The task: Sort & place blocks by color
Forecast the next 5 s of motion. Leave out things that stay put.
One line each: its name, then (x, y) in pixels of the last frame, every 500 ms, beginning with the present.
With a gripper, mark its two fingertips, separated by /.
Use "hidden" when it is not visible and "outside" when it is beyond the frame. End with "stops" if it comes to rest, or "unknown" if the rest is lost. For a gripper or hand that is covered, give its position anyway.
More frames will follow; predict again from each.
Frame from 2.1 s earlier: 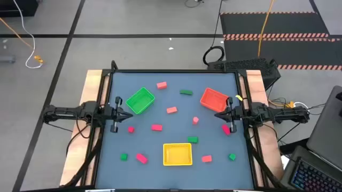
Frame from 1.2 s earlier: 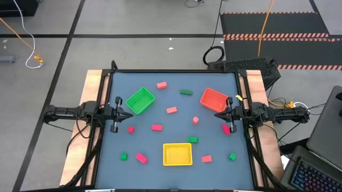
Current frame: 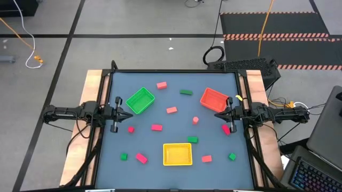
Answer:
robot's right gripper: (214, 116)/(214, 116) (214, 116)/(214, 116) (214, 116)/(214, 116) (214, 116)/(214, 116) (214, 116)/(214, 116) (216, 115)/(216, 115) (217, 108)/(217, 107) (207, 110)/(209, 103) (191, 119)/(193, 110) (191, 126)/(193, 117) (193, 124)/(196, 115)

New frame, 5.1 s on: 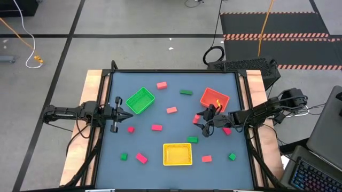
orange cylinder block: (196, 119) (196, 120) (195, 122) (195, 122) (194, 121) (191, 119) (186, 116) (177, 107) (174, 103) stops
robot's left gripper: (133, 115)/(133, 116) (133, 115)/(133, 116) (132, 115)/(132, 115) (132, 114)/(131, 115) (132, 114)/(131, 115) (130, 112)/(129, 113) (135, 104)/(136, 109) (144, 99)/(146, 110) (163, 101)/(165, 110) (171, 104)/(173, 114) (170, 102)/(173, 111)
robot's right gripper: (193, 123)/(196, 115) (193, 123)/(195, 114) (193, 123)/(196, 114) (191, 124)/(194, 116) (190, 123)/(193, 117) (189, 124)/(189, 120) (183, 117)/(184, 113) (175, 108)/(176, 103) (173, 105)/(173, 100) stops

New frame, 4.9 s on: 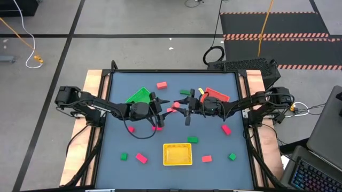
orange cylinder block: (175, 106) (173, 106) (172, 106) (172, 106) (164, 100) (149, 95) (143, 98) (141, 97) (142, 96) (142, 94) hidden
robot's left gripper: (170, 101)/(173, 111) (171, 102)/(174, 111) (170, 102)/(173, 111) (171, 105)/(172, 109) (165, 101)/(166, 104) (142, 92)/(145, 95) (133, 95)/(137, 99) (132, 92)/(140, 101) (140, 95)/(145, 102) (148, 95)/(153, 102) (154, 88)/(158, 95)
robot's right gripper: (173, 106)/(174, 102) (171, 107)/(172, 102) (169, 107)/(170, 103) (169, 108)/(170, 102) (169, 110)/(171, 101) (170, 108)/(173, 99) (170, 109)/(173, 100) (170, 108)/(173, 101) (171, 105)/(174, 98) (168, 99)/(172, 92) (176, 115)/(180, 108)

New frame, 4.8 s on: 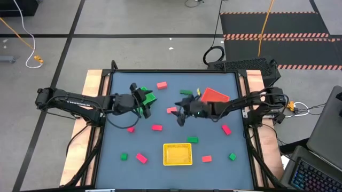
orange rectangular block: (172, 110) (172, 110) (172, 110) (172, 110) (171, 109) (165, 102) (159, 95) (149, 99) (143, 104) stops
robot's left gripper: (153, 91)/(158, 98) (157, 89)/(161, 96) (168, 98)/(171, 105) (172, 101)/(173, 108) (172, 106)/(173, 113) (171, 108)/(172, 112) (156, 93)/(157, 97) (143, 97)/(145, 100) (141, 93)/(147, 103) (149, 88)/(154, 97) (173, 98)/(174, 108)
robot's right gripper: (171, 113)/(175, 106) (179, 115)/(183, 108) (179, 110)/(183, 102) (186, 111)/(189, 102) (189, 117)/(192, 108) (190, 119)/(193, 110) (190, 119)/(193, 110) (190, 119)/(193, 111) (190, 119)/(193, 111) (190, 108)/(194, 101) (188, 94)/(193, 86)

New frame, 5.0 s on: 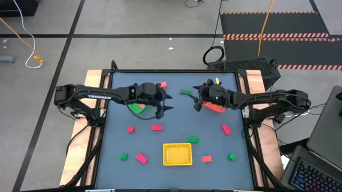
long green block: (186, 92) (186, 92) (186, 93) (185, 94) (184, 95) (186, 94) (193, 90) hidden hidden hidden hidden
robot's left gripper: (173, 98)/(174, 108) (171, 104)/(171, 113) (168, 107)/(168, 115) (168, 107)/(169, 116) (169, 106)/(169, 114) (166, 99)/(168, 107) (164, 97)/(166, 105) (163, 92)/(165, 100) (162, 87)/(165, 95) (159, 98)/(160, 107) (155, 120)/(154, 129)
robot's right gripper: (188, 94)/(193, 86) (184, 94)/(187, 86) (184, 94)/(187, 88) (185, 95)/(187, 90) (184, 96)/(185, 93) (182, 95)/(183, 92) (201, 94)/(203, 92) (209, 101)/(211, 99) (209, 104)/(213, 100) (206, 97)/(212, 91) (199, 95)/(205, 89)

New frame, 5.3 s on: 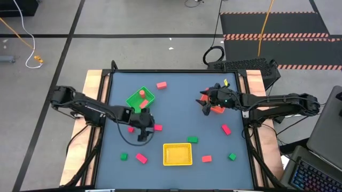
red rectangular block: (157, 127) (157, 127) (158, 127) (165, 130) (170, 138) (171, 152) (177, 154) stops
robot's left gripper: (155, 123)/(154, 133) (156, 123)/(156, 132) (156, 126)/(156, 130) (167, 125)/(167, 130) (170, 139)/(169, 144) (172, 151)/(171, 156) (176, 150)/(176, 159) (176, 133)/(177, 145) (179, 121)/(179, 130) (180, 112)/(178, 120) (178, 107)/(177, 115)
robot's right gripper: (196, 100)/(200, 93) (195, 102)/(199, 94) (196, 102)/(199, 95) (196, 102)/(199, 94) (196, 102)/(199, 94) (195, 102)/(199, 95) (195, 103)/(199, 96) (197, 108)/(201, 101) (205, 119)/(209, 113) (210, 126)/(215, 121) (220, 133)/(224, 130)

